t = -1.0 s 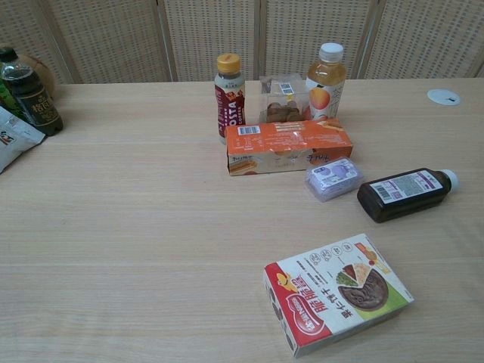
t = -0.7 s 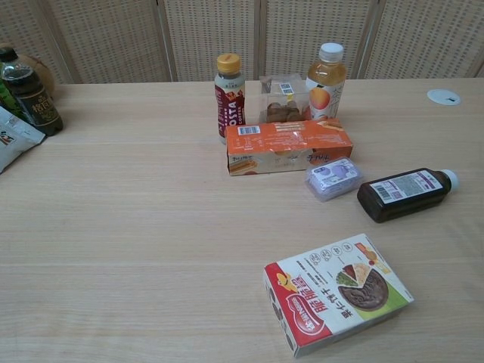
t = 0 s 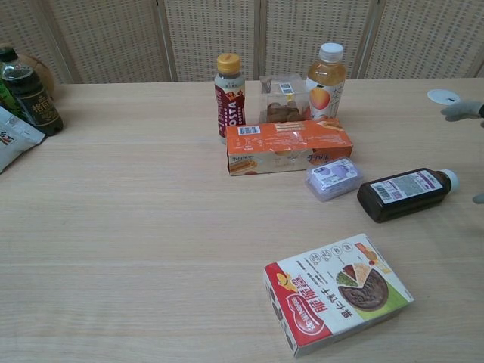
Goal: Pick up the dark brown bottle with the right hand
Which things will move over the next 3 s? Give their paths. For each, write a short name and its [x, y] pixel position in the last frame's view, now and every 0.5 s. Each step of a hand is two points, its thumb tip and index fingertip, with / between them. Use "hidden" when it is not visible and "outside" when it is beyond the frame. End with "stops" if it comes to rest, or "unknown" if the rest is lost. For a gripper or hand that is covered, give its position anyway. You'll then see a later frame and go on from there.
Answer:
dark brown bottle with white cap: [406, 194] [406, 194] [406, 194] [408, 190] [392, 131] [355, 19] [343, 2]
right robot hand: [474, 200]/[446, 118] [439, 217]/[399, 143] [421, 220]/[388, 166] [408, 210]/[395, 171] [389, 154]/[381, 109] [345, 48]/[339, 0] [332, 24]/[327, 0]

